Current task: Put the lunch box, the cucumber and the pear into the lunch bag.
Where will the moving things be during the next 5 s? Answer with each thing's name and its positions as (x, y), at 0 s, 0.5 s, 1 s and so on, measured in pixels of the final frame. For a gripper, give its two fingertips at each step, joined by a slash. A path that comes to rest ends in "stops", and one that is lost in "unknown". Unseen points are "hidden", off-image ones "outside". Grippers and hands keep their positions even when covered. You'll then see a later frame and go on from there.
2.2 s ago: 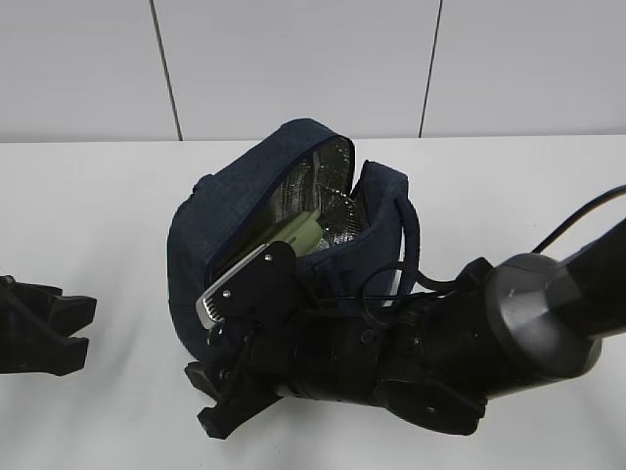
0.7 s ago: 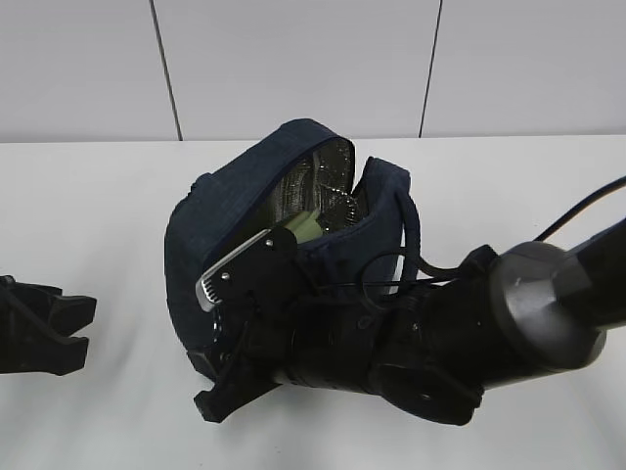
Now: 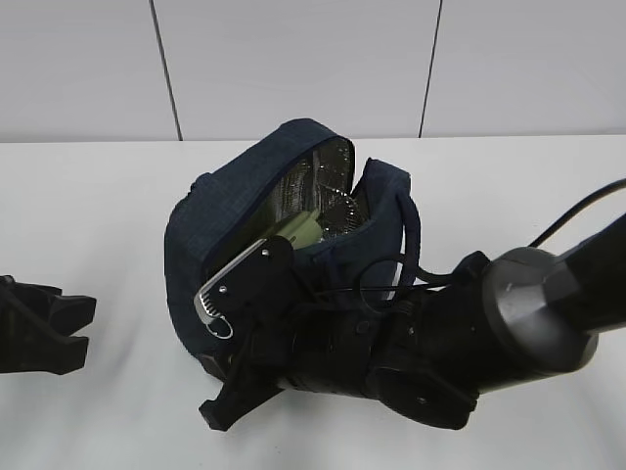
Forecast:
robot's left gripper: (71, 307)/(94, 312) (71, 307)/(94, 312) (71, 307)/(94, 312) (71, 307)/(94, 312) (72, 304)/(95, 310) (76, 312)/(98, 321) (114, 361)/(125, 377) (152, 305)/(166, 327) (117, 281)/(134, 301) (130, 272)/(148, 290) (137, 276)/(152, 298)
robot's right gripper: (205, 362)/(228, 338) (205, 356)/(229, 331) (213, 343)/(230, 325) (225, 326)/(225, 326) (208, 294)/(208, 294) (187, 290)/(187, 290) (185, 268)/(185, 268) (187, 238)/(187, 238) (195, 232)/(195, 232) (209, 188)/(209, 188) (210, 184)/(210, 184)

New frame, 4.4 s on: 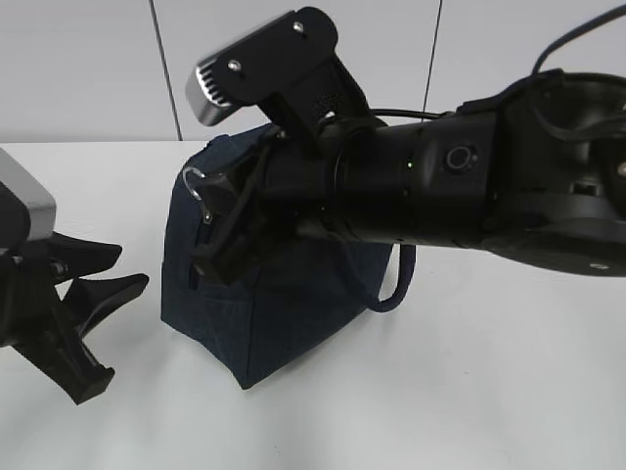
navy lunch bag: (280, 248) (280, 249) (280, 250) (281, 251) (284, 253) (284, 256) (287, 267) stops
robot's left gripper: (128, 266)/(145, 284) (135, 276)/(151, 296) (143, 261)/(159, 282) (166, 266)/(182, 285) (195, 300)/(198, 304) (192, 312)/(192, 312) (193, 322)/(194, 323) (193, 322)/(194, 322) (194, 322)/(194, 322) (194, 321)/(194, 321) (197, 317)/(197, 317)
robot's right gripper: (206, 190)/(206, 190) (210, 187)/(210, 187) (220, 171)/(220, 171) (225, 174)/(225, 174) (227, 175)/(227, 175) (221, 160)/(221, 160) (267, 134)/(267, 134) (200, 214)/(253, 192) (185, 247)/(236, 220) (211, 241)/(214, 240) (215, 235)/(221, 231)

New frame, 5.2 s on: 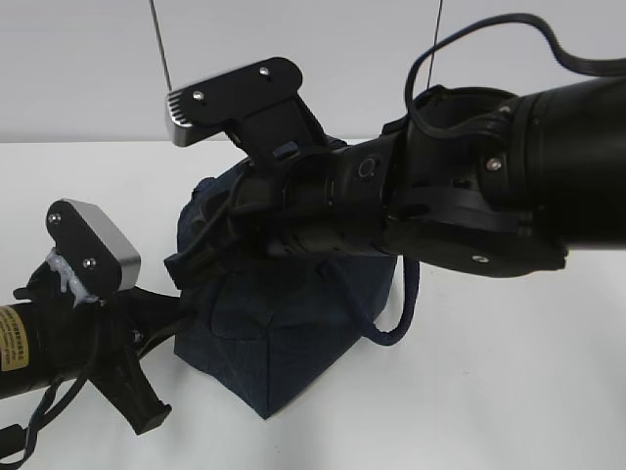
navy lunch bag: (287, 267) (287, 267) (287, 267) (288, 262) (290, 257) (290, 255) (290, 257) (296, 258) (309, 254) (316, 252) (311, 254)
robot's left gripper: (195, 319)/(196, 320) (195, 320)/(195, 320) (193, 323)/(194, 323) (193, 323)/(194, 323) (197, 313)/(198, 313) (195, 317)/(195, 318) (190, 324)/(190, 325) (190, 323)/(190, 323) (179, 360)/(179, 360) (192, 299)/(209, 325) (218, 292)/(240, 331)
robot's right gripper: (199, 233)/(221, 219) (209, 216)/(209, 216) (213, 211)/(213, 211) (246, 193)/(246, 193) (246, 157)/(246, 157) (246, 156)/(246, 156) (264, 115)/(264, 115) (316, 94)/(316, 94) (351, 101)/(351, 101) (342, 103)/(342, 103) (311, 113)/(311, 113)

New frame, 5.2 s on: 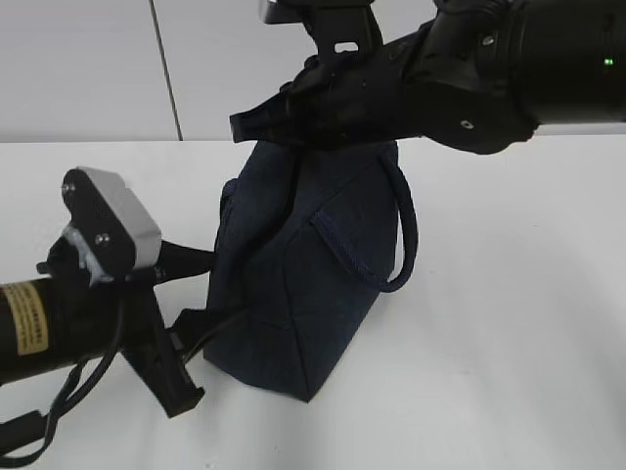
navy lunch bag: (306, 257) (307, 258) (304, 259) (303, 263) stops
robot's left gripper: (223, 280)/(246, 314) (240, 256)/(249, 266) (243, 265)/(243, 265) (238, 282)/(238, 283) (235, 290)/(235, 290) (228, 292)/(237, 301) (179, 273)/(212, 303) (79, 277)/(117, 307) (59, 248)/(98, 280) stops
robot's right gripper: (276, 125)/(276, 125) (280, 129)/(280, 129) (310, 110)/(310, 110) (362, 96)/(362, 96) (376, 134)/(376, 134) (353, 126)/(381, 146) (352, 70)/(389, 74) (345, 77)/(376, 87) (336, 88)/(361, 93) (415, 53)/(445, 33) (511, 78)/(548, 60)

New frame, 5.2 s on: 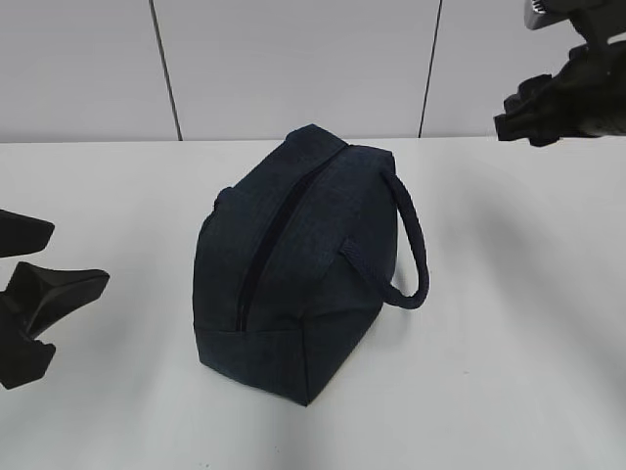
robot's left gripper: (58, 248)/(97, 278) (11, 244)/(51, 276) outside outside stops
robot's right gripper: (506, 110)/(545, 94) (499, 197)/(543, 184) outside outside stops

